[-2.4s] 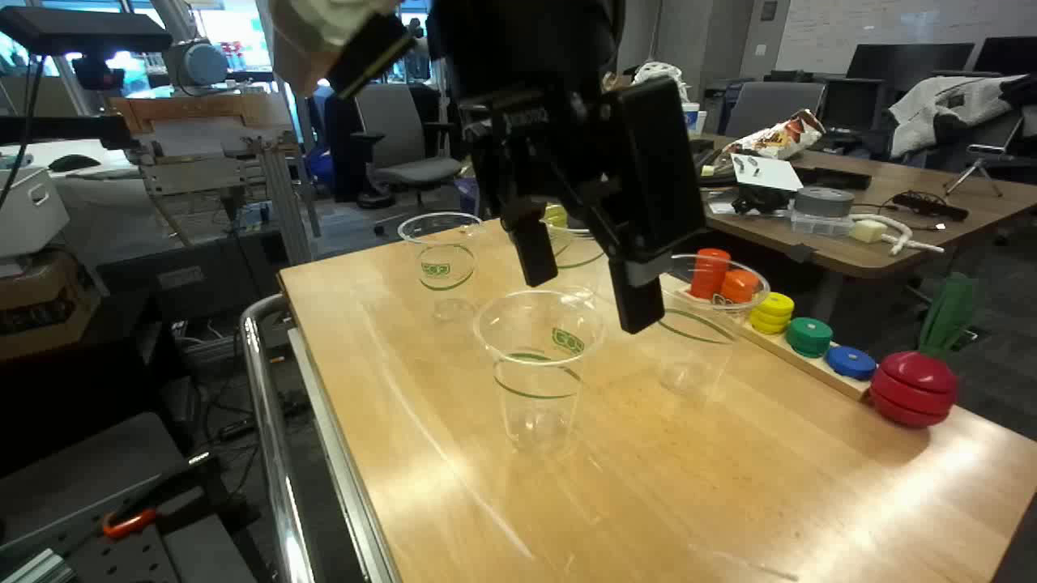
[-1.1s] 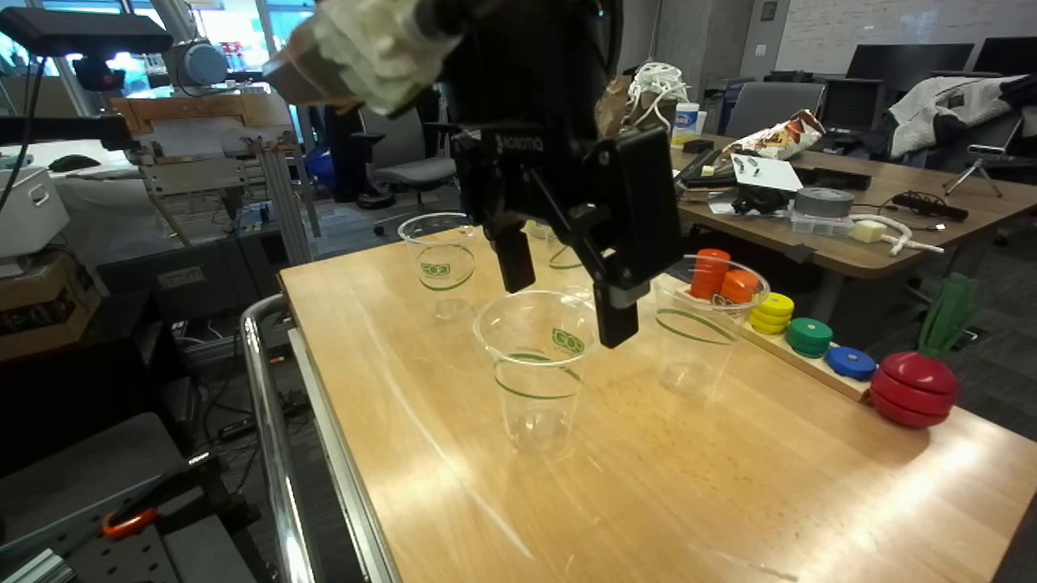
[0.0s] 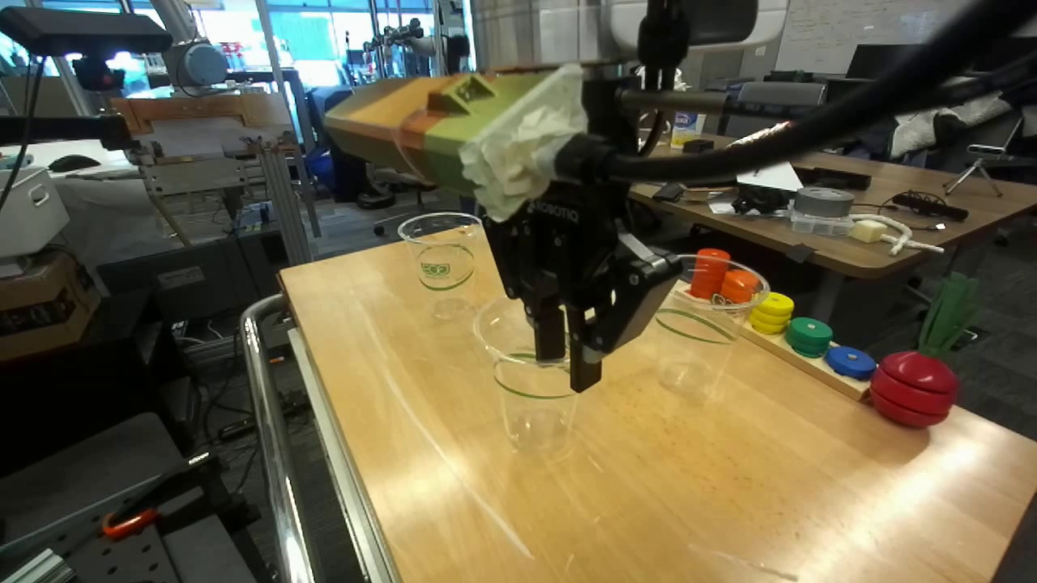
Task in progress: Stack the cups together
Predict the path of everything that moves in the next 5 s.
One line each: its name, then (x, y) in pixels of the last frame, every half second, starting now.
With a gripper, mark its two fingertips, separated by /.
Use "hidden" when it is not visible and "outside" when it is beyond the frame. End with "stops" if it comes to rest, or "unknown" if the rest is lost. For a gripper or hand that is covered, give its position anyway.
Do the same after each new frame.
clear plastic cup with green stripe: (540, 369) (519, 367) (498, 371) (486, 315) (604, 165) (706, 121) (700, 146) (695, 170) (685, 215) (693, 243) (699, 301)
gripper: (588, 388)/(551, 364) (563, 367)/(555, 361) (531, 370)/(523, 363) (511, 268)/(502, 262) (643, 95)/(634, 91) (763, 97)/(754, 91) (766, 126)/(758, 120) (741, 158)/(734, 153) (729, 198)/(723, 193) (742, 232)/(735, 226) (764, 265)/(717, 217)

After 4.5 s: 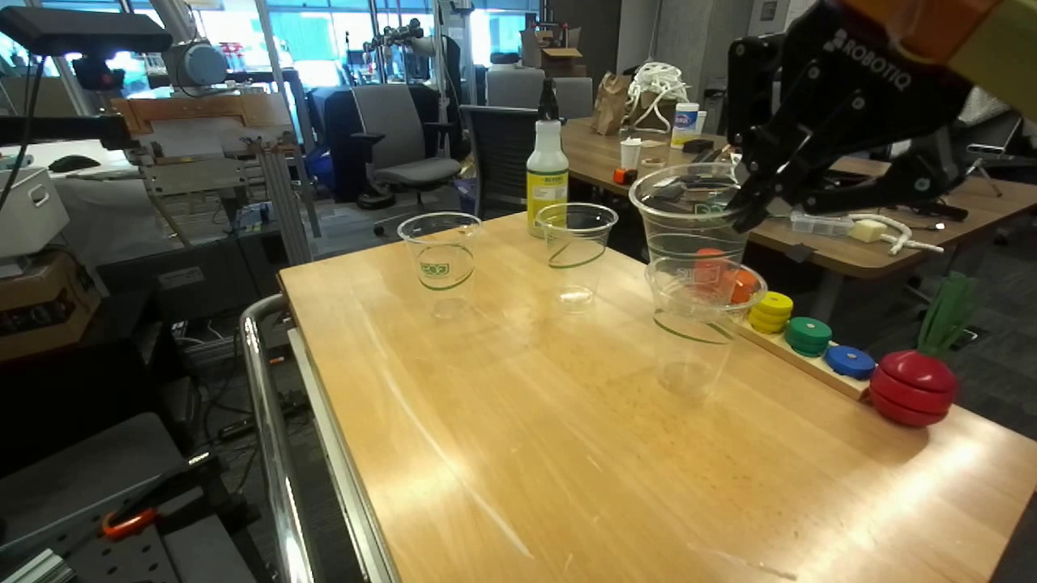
clear plastic cup with green stripe: (693, 245) (699, 305) (697, 319) stops
gripper: (742, 235)/(734, 227) (767, 266)/(716, 214) (876, 253)/(747, 188) (764, 91)/(650, 119) (627, 92)/(544, 123) (605, 104)/(533, 117) (596, 126)/(533, 126) (597, 166)/(539, 161) (605, 191)/(550, 183) (600, 209)/(547, 196) (588, 230)/(547, 218)

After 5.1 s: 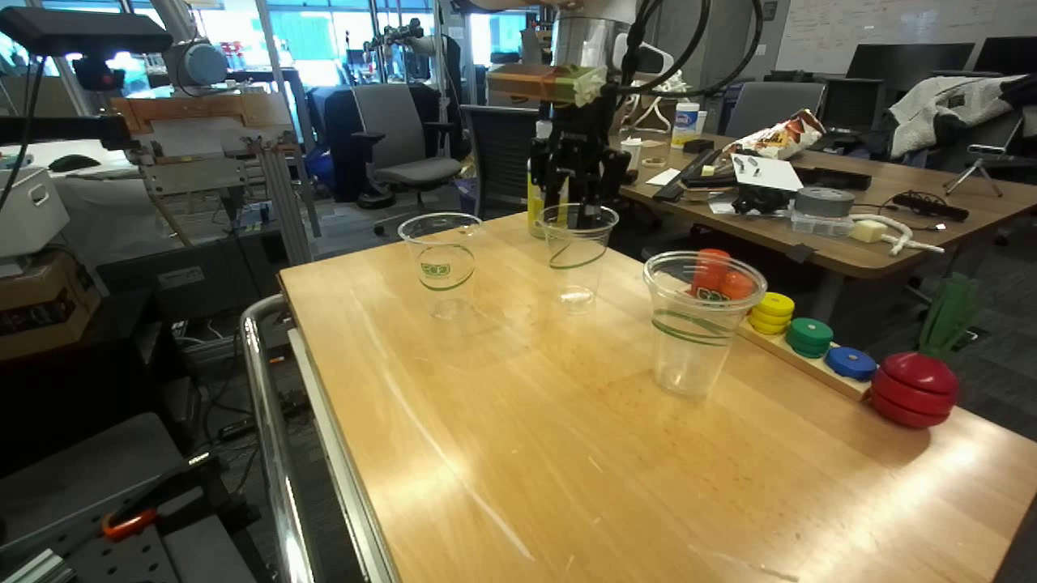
clear plastic cup with green stripe: (575, 253) (589, 254) (612, 246) (651, 154) (721, 92) (719, 152) (707, 199) (703, 261) (700, 312) stops
gripper: (583, 234)/(551, 224) (571, 233)/(567, 232) (587, 232)/(583, 232) (620, 133)/(615, 134) (681, 77)/(675, 79) (677, 134)/(672, 135) (670, 175)/(665, 175) (670, 205)/(664, 205) (707, 204)/(663, 199) (763, 179)/(666, 183) (768, 199)/(674, 191)

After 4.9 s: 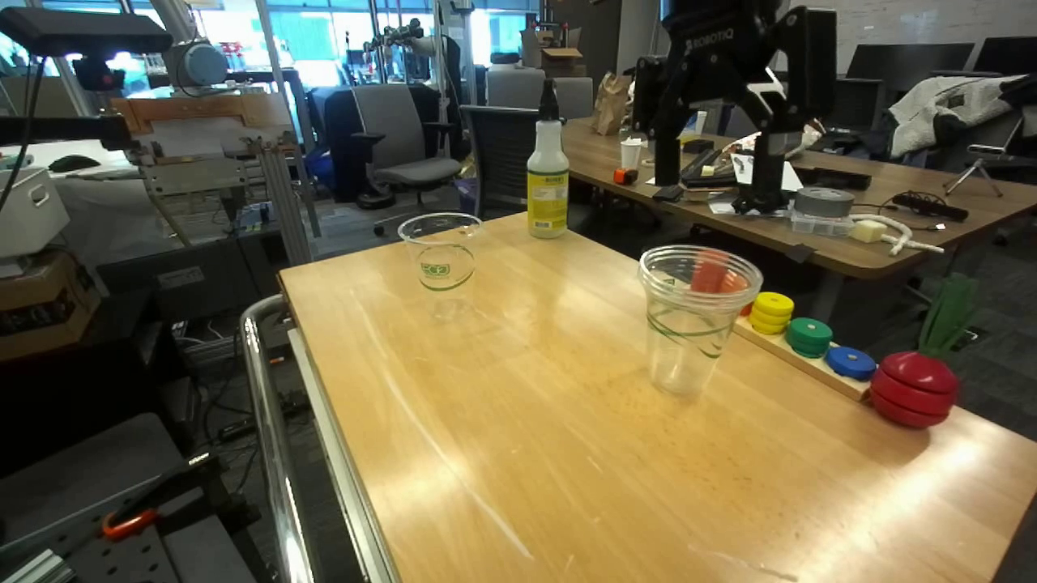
clear plastic cup with green stripe: (692, 317) (692, 317) (692, 317) (692, 317) (690, 304) (685, 269) (680, 235) (569, 191) (466, 152) (436, 147) (430, 158)
clear plastic cup with green stripe: (693, 311) (693, 311) (693, 311) (693, 311) (691, 297) (686, 262) (680, 227) (569, 184) (466, 146) (434, 141) (428, 152)
clear plastic cup with green stripe: (690, 324) (690, 324) (690, 324) (690, 324) (689, 310) (685, 277) (680, 243) (569, 199) (468, 159) (438, 154) (431, 165)
gripper: (767, 193)/(672, 189) (786, 243)/(692, 212) (775, 291)/(686, 248) (748, 336)/(692, 300) (725, 326)/(714, 319) (735, 319)/(727, 312) (720, 222)/(711, 216) (592, 138)/(584, 133) (493, 127)/(487, 124) (461, 117)/(454, 114) (460, 135)/(453, 131)

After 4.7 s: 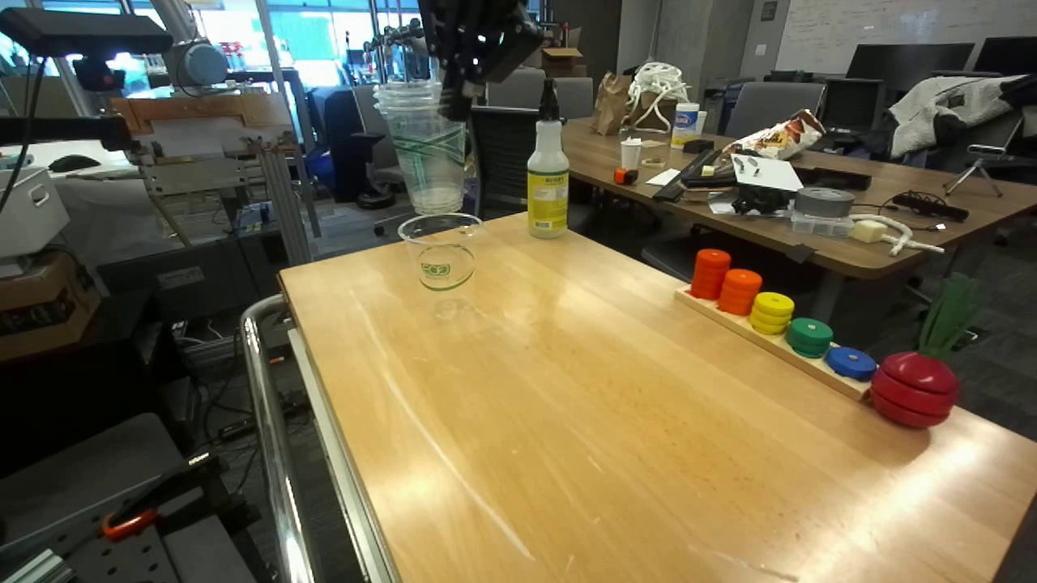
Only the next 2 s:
clear plastic cup with green stripe: (428, 149) (432, 166) (434, 188) (440, 228) (447, 261)
clear plastic cup with green stripe: (426, 142) (430, 160) (433, 181) (440, 222) (447, 256)
clear plastic cup with green stripe: (429, 155) (432, 173) (434, 194) (441, 234) (449, 266)
gripper: (457, 123)/(450, 120) (464, 145)/(458, 141) (466, 172)/(459, 168) (473, 196)/(455, 184) (518, 200)/(464, 167)

